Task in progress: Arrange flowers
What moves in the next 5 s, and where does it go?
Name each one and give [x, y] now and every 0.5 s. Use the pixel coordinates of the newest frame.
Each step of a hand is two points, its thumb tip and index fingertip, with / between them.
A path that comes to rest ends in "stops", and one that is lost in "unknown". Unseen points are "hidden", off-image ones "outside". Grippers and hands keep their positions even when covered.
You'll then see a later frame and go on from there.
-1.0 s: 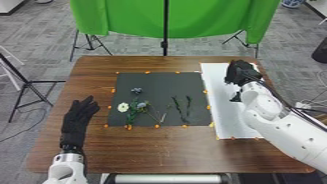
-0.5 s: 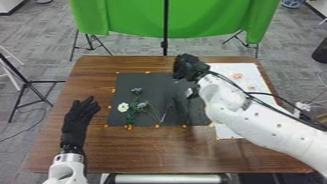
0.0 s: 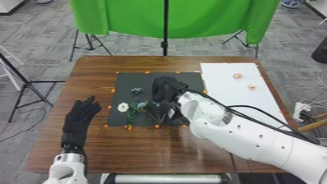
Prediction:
pale peach flower head: [252, 87] [252, 87] hidden hidden hidden hidden hidden hidden [183, 98] stops
right hand: [157, 101]/[154, 99] [150, 101]/[153, 92] [184, 65]/[188, 54] [220, 81]/[220, 75] [248, 91]/[246, 90] [244, 80]/[242, 78] [201, 82]/[198, 80] [187, 91]/[184, 88] [189, 94]/[187, 90] [215, 73]/[217, 64] [234, 75]/[230, 75]

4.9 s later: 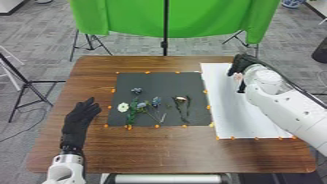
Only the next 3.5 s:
pink flower head: [238, 76] hidden [229, 78] [210, 96] [197, 107] [194, 108] stops
left hand: [101, 109]/[93, 98] [100, 109]/[93, 98] [100, 109]/[93, 98] [101, 109]/[95, 97] [102, 109]/[96, 97] [105, 107]/[99, 96] [112, 103]/[107, 92] [115, 101]/[111, 89]
right hand: [232, 74]/[228, 75] [238, 82]/[236, 79] [229, 81]/[231, 76] [210, 99]/[213, 92] [197, 108]/[203, 101] [200, 104]/[208, 96] [213, 99]/[220, 86] [220, 97]/[227, 80]

